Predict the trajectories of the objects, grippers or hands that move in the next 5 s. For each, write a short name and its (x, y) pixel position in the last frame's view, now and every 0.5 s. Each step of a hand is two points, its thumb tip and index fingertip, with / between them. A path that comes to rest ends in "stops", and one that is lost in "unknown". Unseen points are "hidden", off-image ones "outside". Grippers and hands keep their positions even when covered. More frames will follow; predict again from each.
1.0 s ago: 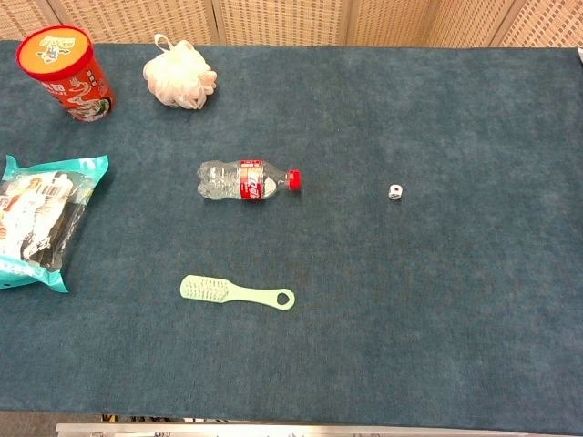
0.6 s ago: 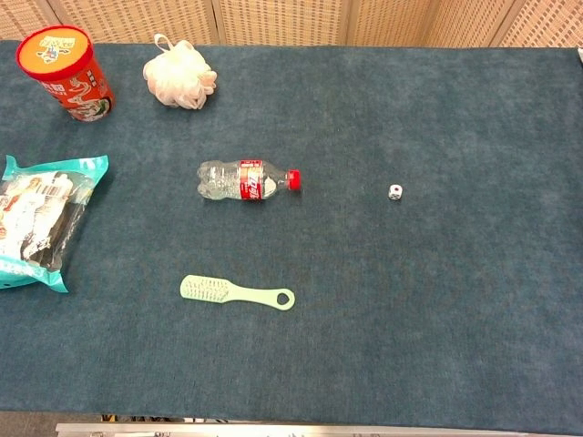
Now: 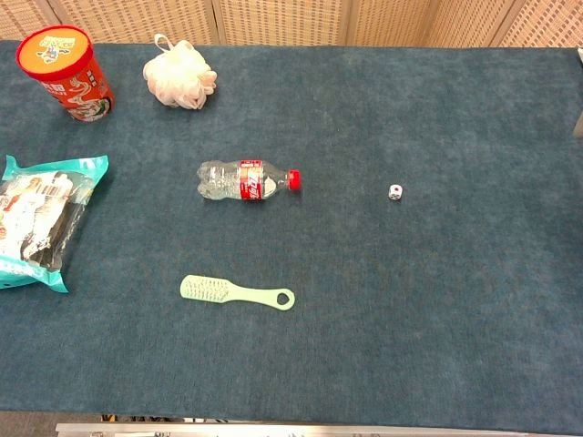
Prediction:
small white die: (395, 192) (395, 192) (395, 192) (395, 192) (395, 192) (395, 192) (395, 192) (395, 192) (394, 192) (388, 193) (380, 196)
right robot hand: (581, 146)/(581, 139) (550, 158)/(547, 151) (498, 155)/(492, 150) (471, 169)/(465, 165) (461, 178)/(453, 174) (447, 185)/(439, 182) (437, 191)/(429, 188) (429, 194)/(419, 192) (421, 194)/(411, 193) (412, 194)/(401, 192) (403, 196)/(390, 193)

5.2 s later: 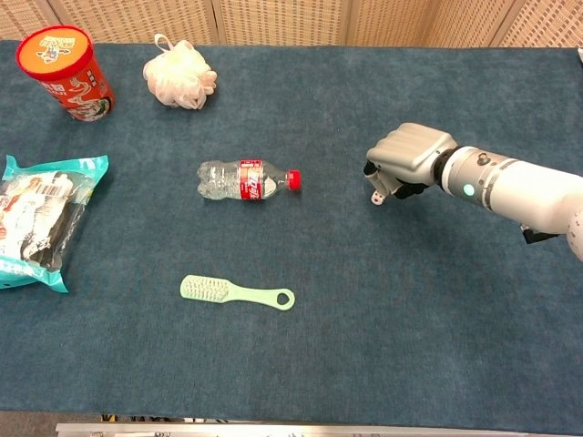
small white die: (377, 198) (377, 198) (377, 198) (377, 198) (377, 198) (377, 198) (378, 200) (383, 202) (386, 202) (389, 203) (392, 204)
right robot hand: (399, 197)/(386, 194) (396, 193)/(386, 190) (390, 190)/(380, 187) (381, 189)/(371, 186) (380, 191)/(371, 189) (382, 195)/(372, 192) (385, 198)/(375, 195) (391, 200)/(380, 197) (398, 200)/(386, 198) (420, 196)/(411, 192) (447, 190)/(441, 185)

